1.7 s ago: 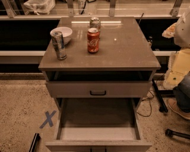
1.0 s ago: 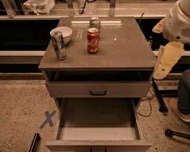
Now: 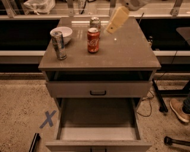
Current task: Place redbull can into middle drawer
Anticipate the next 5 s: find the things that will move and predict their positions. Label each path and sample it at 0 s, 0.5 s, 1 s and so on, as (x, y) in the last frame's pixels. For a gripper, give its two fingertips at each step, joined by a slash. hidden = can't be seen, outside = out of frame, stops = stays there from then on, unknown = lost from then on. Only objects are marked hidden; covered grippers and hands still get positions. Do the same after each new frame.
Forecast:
slim blue and silver Red Bull can: (59, 46) (59, 46) (59, 46) (59, 46) (59, 46) (59, 46) (59, 46) (59, 46) (58, 47) (56, 48) (55, 50)
robot gripper with yellow fingers: (107, 33)/(109, 23) (108, 32)/(109, 23) (98, 34)/(99, 25) (82, 38)/(83, 28) (66, 42)/(69, 32) (54, 49)/(57, 37) (47, 52)/(52, 40) (45, 53)/(50, 41) (44, 50)/(49, 39) (44, 46)/(48, 37) (43, 42)/(47, 35)

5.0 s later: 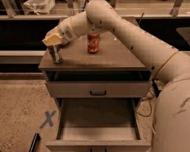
slim blue and silver Red Bull can: (55, 50) (64, 50) (74, 50) (89, 56) (102, 65) (106, 71) (109, 93) (111, 111) (110, 112) (107, 116) (105, 121)
robot gripper with yellow fingers: (43, 42)/(47, 35) (54, 43)/(57, 34) (64, 43)/(67, 34) (80, 50)/(82, 40) (93, 60)/(95, 48) (98, 67)/(100, 56) (102, 90)/(104, 80) (106, 109)/(107, 99) (104, 110)/(105, 100) (102, 115)/(103, 106) (100, 121)/(100, 112)

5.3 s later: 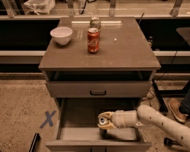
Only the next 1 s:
robot gripper with yellow fingers: (98, 126)/(99, 117) (98, 129)/(99, 115) (98, 133)/(99, 113)

